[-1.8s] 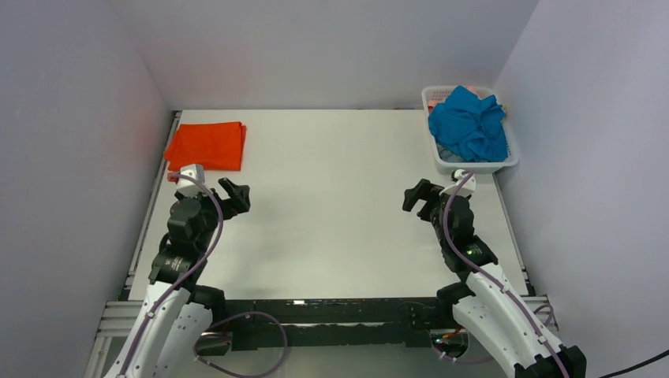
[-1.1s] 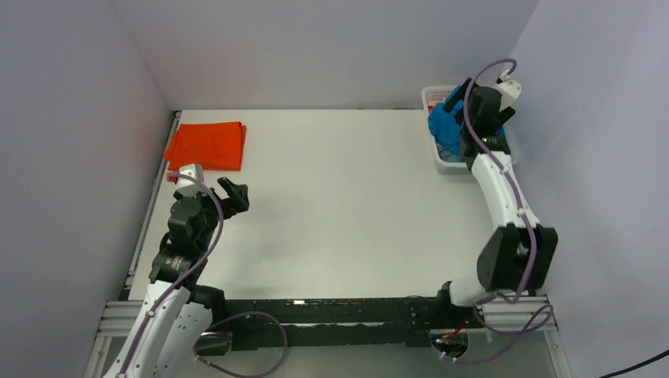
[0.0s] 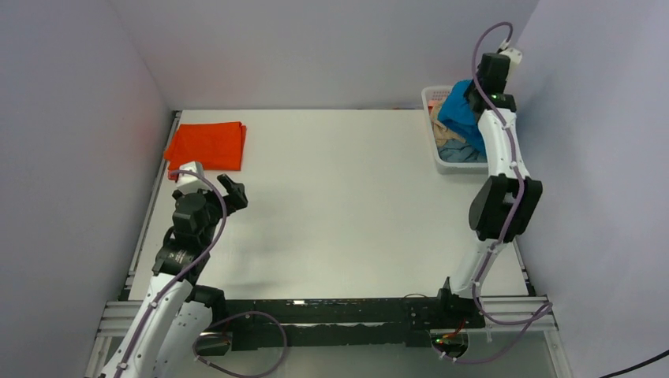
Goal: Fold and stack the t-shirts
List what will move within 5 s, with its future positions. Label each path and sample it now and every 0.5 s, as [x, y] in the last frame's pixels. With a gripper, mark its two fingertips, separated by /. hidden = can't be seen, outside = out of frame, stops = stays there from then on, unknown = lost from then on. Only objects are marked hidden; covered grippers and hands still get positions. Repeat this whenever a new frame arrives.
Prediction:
blue t-shirt: [468, 114] [452, 73] [319, 148] [335, 198] [336, 199] [336, 199] [336, 197] [330, 177] [315, 166] [314, 187] [322, 191]
robot's left gripper: [213, 194]/[241, 184] [212, 196]/[241, 186] [211, 202]/[239, 190] [231, 223]/[258, 211] [250, 219]/[271, 207] [270, 210]/[270, 210] [267, 211]/[267, 211] [249, 175]/[249, 175] [208, 137]/[208, 137] [208, 112]/[208, 112] [231, 172]/[256, 160]
robot's right gripper: [475, 93]/[477, 94] [451, 47]/[452, 47] [341, 121]/[344, 120] [378, 176]/[408, 174] [345, 177]/[368, 165] [329, 183]/[342, 174] [335, 176]/[336, 176] [347, 154]/[348, 154] [364, 129]/[364, 129] [372, 102]/[372, 102] [331, 160]/[356, 153]

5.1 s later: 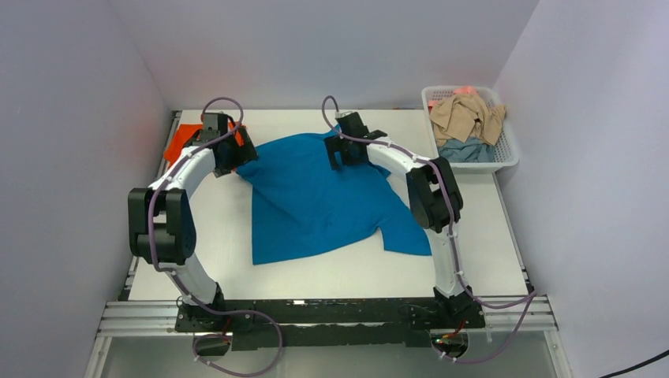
blue t-shirt: [324, 192] [324, 192] [324, 192] [324, 192] [324, 192] [324, 192] [324, 191] [324, 190] [327, 186] [332, 181] [338, 180]
robot's left gripper: [232, 170]/[257, 158] [251, 200]/[277, 190] [246, 256]/[270, 245] [252, 260]/[267, 255] [268, 250]/[268, 250] [259, 250]/[259, 250] [258, 249]/[258, 249] [257, 248]/[257, 248] [255, 189]/[255, 189] [198, 122]/[198, 122] [114, 125]/[114, 125]
robot's right gripper: [335, 166]/[360, 159] [377, 171]/[403, 178] [409, 189]/[436, 202] [409, 196]/[437, 208] [420, 206]/[447, 221] [425, 242]/[448, 260] [429, 245]/[442, 255] [427, 237]/[427, 237] [428, 172]/[428, 172] [484, 85]/[484, 85] [565, 73]/[565, 73]

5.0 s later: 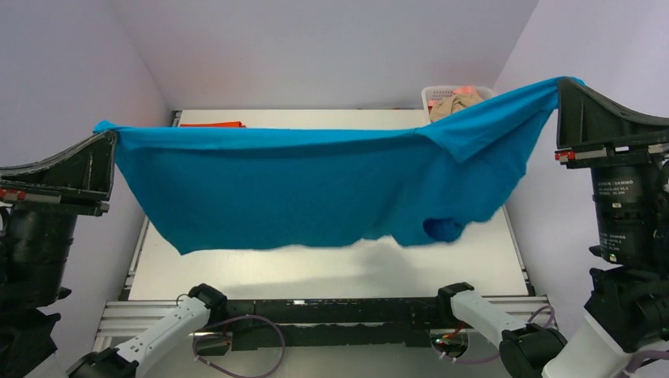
blue t-shirt: [338, 178] [339, 221] [327, 238] [324, 231] [322, 235] [322, 240] [322, 242] [322, 242] [323, 241] [330, 227] [332, 217]
robot's left gripper: [114, 124]/[114, 124] [206, 112]/[206, 112] [248, 159]/[248, 159] [244, 150]/[244, 150] [240, 159]/[240, 159] [236, 170]/[236, 170] [229, 179]/[230, 179] [218, 181]/[243, 169] [241, 186]/[263, 174] [239, 180]/[260, 166] [239, 171]/[259, 156]
robot's right gripper: [564, 73]/[564, 73] [472, 72]/[472, 72] [394, 141]/[395, 141] [387, 134]/[387, 134] [394, 154]/[395, 154] [399, 187]/[399, 187] [393, 229]/[397, 231] [378, 202]/[405, 209] [373, 186]/[397, 195] [379, 159]/[402, 169] [380, 152]/[404, 159]

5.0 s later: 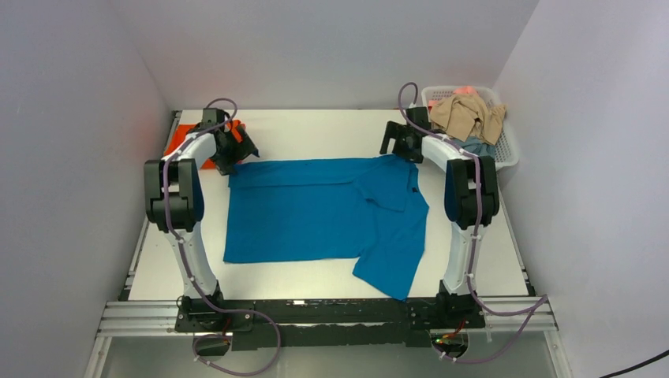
blue t-shirt: [332, 216] [332, 216] [332, 216] [332, 216] [332, 216] [332, 216] [332, 216] [330, 210] [325, 199] [326, 191] [326, 189]
robot's left gripper: [238, 171]/[258, 155] [222, 211]/[247, 193] [222, 263]/[239, 247] [228, 263]/[236, 254] [233, 253]/[233, 253] [233, 253]/[233, 253] [235, 251]/[235, 251] [235, 246]/[235, 246] [234, 218]/[234, 218] [233, 200]/[233, 200] [235, 197]/[236, 196]
robot's right gripper: [381, 152]/[405, 159] [391, 174]/[419, 181] [394, 183]/[421, 191] [396, 183]/[423, 190] [387, 201]/[416, 205] [375, 274]/[399, 269] [387, 286]/[396, 286] [391, 252]/[391, 252] [393, 196]/[393, 196] [392, 176]/[392, 176] [389, 166]/[390, 166]

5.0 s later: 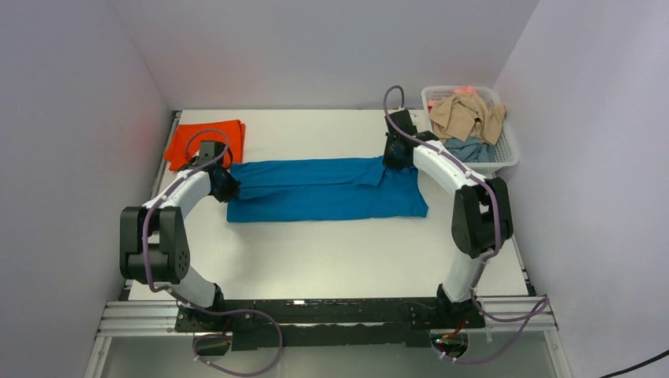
robot's left gripper: [235, 196]/[237, 194] [220, 186]/[242, 166] [263, 177]/[285, 166] [283, 219]/[304, 207] [314, 250]/[337, 237] [306, 229]/[331, 220] [269, 264]/[293, 259] [284, 266]/[292, 264] [291, 267]/[292, 267] [290, 272]/[290, 272] [297, 238]/[297, 238]
robot's right gripper: [389, 166]/[390, 166] [380, 160]/[406, 166] [373, 197]/[398, 206] [367, 150]/[389, 160] [334, 124]/[351, 133] [335, 133]/[356, 139] [337, 223]/[362, 221] [346, 265]/[367, 266] [358, 272]/[359, 272] [358, 275]/[358, 275] [348, 238]/[348, 238]

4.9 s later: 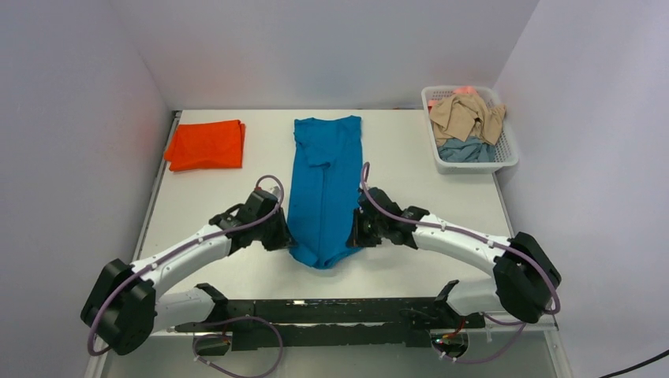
blue t-shirt: [325, 191] [326, 178] [326, 170] [327, 169] [327, 168] [327, 168] [327, 168] [327, 168] [327, 168] [326, 186] [325, 203]
robot's left gripper: [296, 244]/[296, 244] [298, 199]/[298, 199] [297, 177]/[297, 177] [298, 173]/[299, 173] [279, 167]/[301, 156] [274, 217]/[297, 206] [290, 216]/[298, 212] [297, 212]/[297, 212] [296, 212]/[296, 212] [294, 215]/[294, 215] [285, 254]/[285, 254]
robot's right gripper: [348, 244]/[348, 244] [354, 204]/[355, 204] [356, 182]/[356, 182] [358, 177]/[359, 177] [347, 163]/[371, 169] [352, 200]/[376, 206] [350, 207]/[368, 213] [349, 208]/[360, 212] [349, 211]/[361, 214] [355, 220]/[355, 220] [354, 253]/[354, 253]

